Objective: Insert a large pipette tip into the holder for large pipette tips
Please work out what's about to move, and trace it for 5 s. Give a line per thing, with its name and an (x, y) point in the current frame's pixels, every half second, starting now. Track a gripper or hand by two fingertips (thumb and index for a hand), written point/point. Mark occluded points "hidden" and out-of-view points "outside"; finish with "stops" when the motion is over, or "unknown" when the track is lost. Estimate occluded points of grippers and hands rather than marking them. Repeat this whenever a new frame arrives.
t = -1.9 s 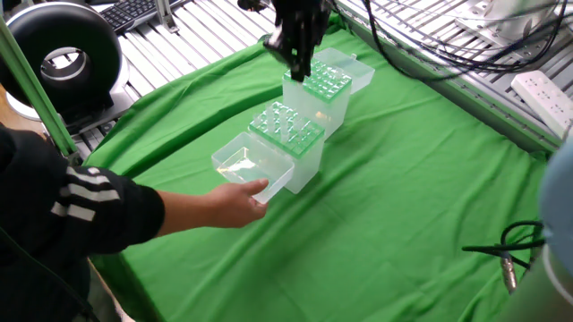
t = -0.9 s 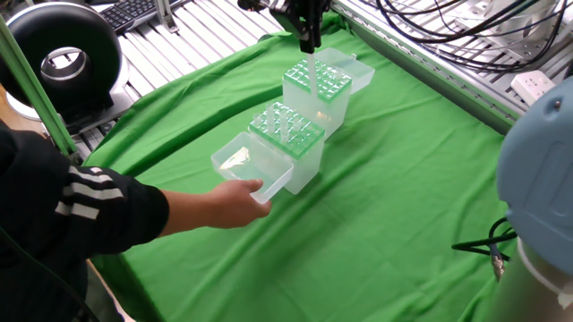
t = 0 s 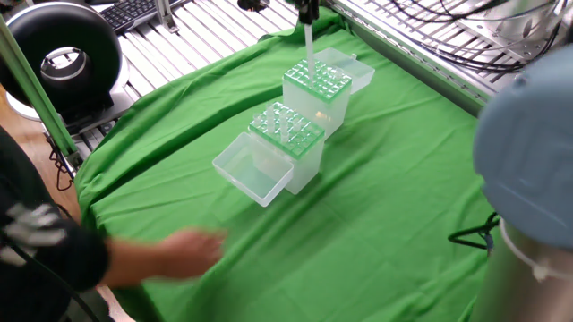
clear large pipette tip: (311, 53) (322, 41) (332, 41) (342, 46) (345, 48) (345, 52) (342, 65) (339, 80) (336, 95) stops
human hand: (227, 233)/(223, 247) (180, 277)/(180, 293) (172, 286)/(175, 301) (171, 285)/(175, 301) (170, 287)/(173, 302) (171, 288)/(173, 303) (171, 288)/(174, 303) (171, 287)/(174, 302) (171, 286)/(174, 301) (192, 247)/(197, 265) (219, 197)/(227, 219)
gripper: (309, 22)/(310, 21) (324, 9)/(324, 9) (335, 11)/(336, 11) (349, 17)/(349, 17) (351, 20)/(351, 19) (350, 24)/(350, 23) (348, 28)/(348, 27) (346, 32)/(346, 31) (339, 43)/(347, 35) (338, 47)/(346, 38) (325, 60)/(334, 51)

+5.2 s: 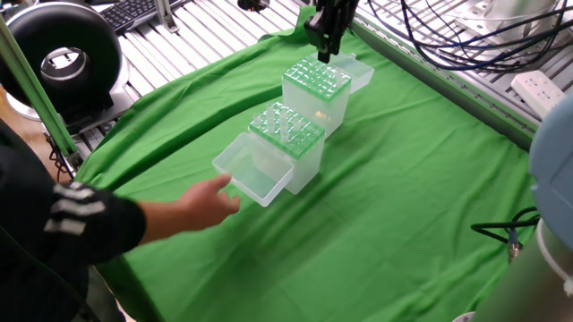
clear large pipette tip: (295, 144) (295, 144) (300, 145) (327, 139) (361, 132) (382, 128) stops
clear tip box with green rack and several tips: (273, 154) (273, 154) (278, 154) (306, 148) (341, 142) (363, 138) stops
human hand: (230, 177)/(239, 200) (237, 173)/(248, 195) (247, 179)/(257, 200) (277, 172)/(286, 193) (315, 164)/(322, 184) (333, 160)/(340, 179) (323, 164)/(331, 181) (312, 167)/(322, 183) (308, 168)/(319, 183) outside outside
gripper: (323, 62)/(331, 55) (322, 64)/(331, 55) (339, 60)/(347, 51) (344, 61)/(352, 53) (340, 64)/(347, 54) (336, 67)/(343, 57) (331, 72)/(339, 62) (338, 71)/(346, 61) (347, 65)/(358, 55) (361, 65)/(370, 56) (371, 70)/(381, 60)

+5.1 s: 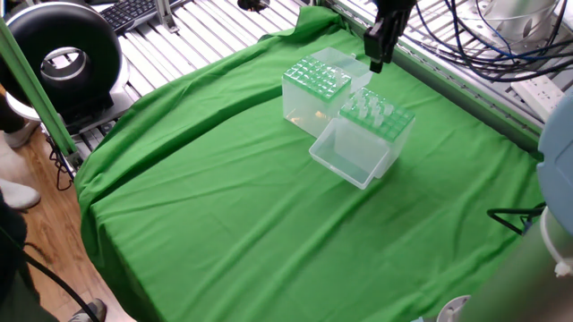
gripper: (374, 71)/(384, 62) (383, 77)/(392, 68) (393, 91)/(402, 82) (386, 105)/(395, 96) (386, 110)/(394, 102) (388, 113)/(396, 105) (390, 115)/(398, 107) (389, 118)/(397, 110) (391, 117)/(395, 113) (389, 118)/(397, 110) (385, 115)/(393, 108)

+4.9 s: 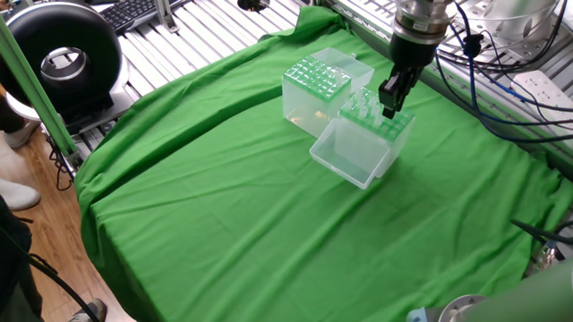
clear large pipette tip: (382, 130) (382, 130) (381, 129) (383, 127) (391, 120) (397, 111) (406, 97) (410, 88) (406, 80) (423, 55) (420, 38)
clear tip box with green rack and several tips: (364, 139) (364, 139) (364, 139) (364, 139) (367, 138) (370, 138) (373, 137) (374, 137) (377, 137) (377, 139) (279, 139)
human hand: outside outside outside outside outside outside outside (241, 232)/(247, 247) (355, 157)/(372, 183) (364, 163)/(379, 181) (283, 174)/(295, 182)
gripper: (386, 117)/(394, 109) (384, 113)/(392, 105) (382, 112)/(388, 106) (386, 109)/(389, 105) (394, 101)/(396, 99) (403, 86)/(405, 84) (412, 69)/(414, 66) (417, 58)/(418, 57) (413, 51)/(414, 50) (430, 19)/(431, 18) (427, 3)/(428, 1)

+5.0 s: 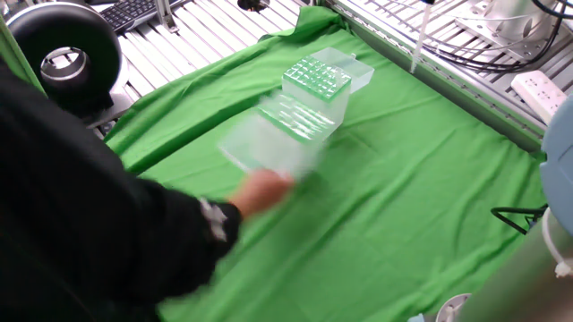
clear large pipette tip: (420, 38) (412, 29) (406, 33) (372, 36) (366, 35) (346, 38) (328, 44) (322, 48) (323, 52) stops
clear tip box with green rack and several tips: (279, 139) (245, 126) (271, 131) (271, 126) stops
human hand: (283, 174)/(295, 182) (263, 160)/(267, 168) (290, 162)/(301, 174) (313, 142)/(323, 155) (311, 141)/(318, 154) (297, 146)/(302, 170) (244, 148)/(246, 158) (254, 95)/(261, 87) (261, 93)/(271, 84) (261, 131)/(265, 143) (164, 265)/(172, 280)
gripper: (427, 2)/(428, 1) outside outside (376, 2)/(376, 2) (371, 0)/(372, 0) (347, 7)/(347, 7) (330, 14)/(330, 13) (325, 18)/(325, 18) (326, 24)/(326, 23) (327, 27)/(327, 27) (329, 29)/(329, 28)

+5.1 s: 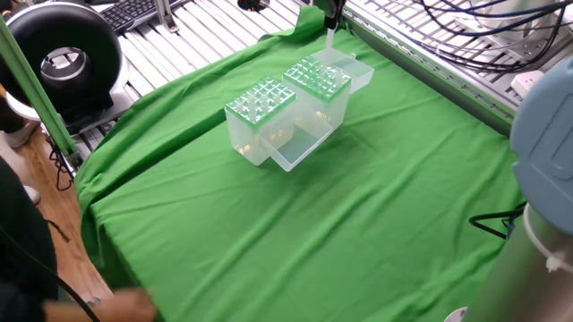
clear large pipette tip: (327, 55) (329, 53) (329, 54) (328, 57) (328, 57) (328, 58) (318, 58) (325, 50) (333, 38) stops
human hand: (145, 292)/(154, 307) (162, 274)/(170, 287) (165, 249)/(175, 262) (168, 246)/(178, 257) (218, 200)/(226, 212) (226, 190)/(235, 199) (230, 193)/(239, 203) (252, 184)/(261, 193) (248, 192)/(257, 201) (245, 195)/(254, 203) (236, 205)/(245, 213)
gripper: (330, 28)/(330, 27) (334, 25)/(334, 25) (333, 28)/(333, 27) (331, 30)/(332, 30) (332, 30)/(332, 30) (331, 32)/(331, 32) (331, 34)/(331, 34) (338, 25)/(338, 24) (345, 8)/(345, 8) (344, 4)/(344, 4) (349, 17)/(350, 17)

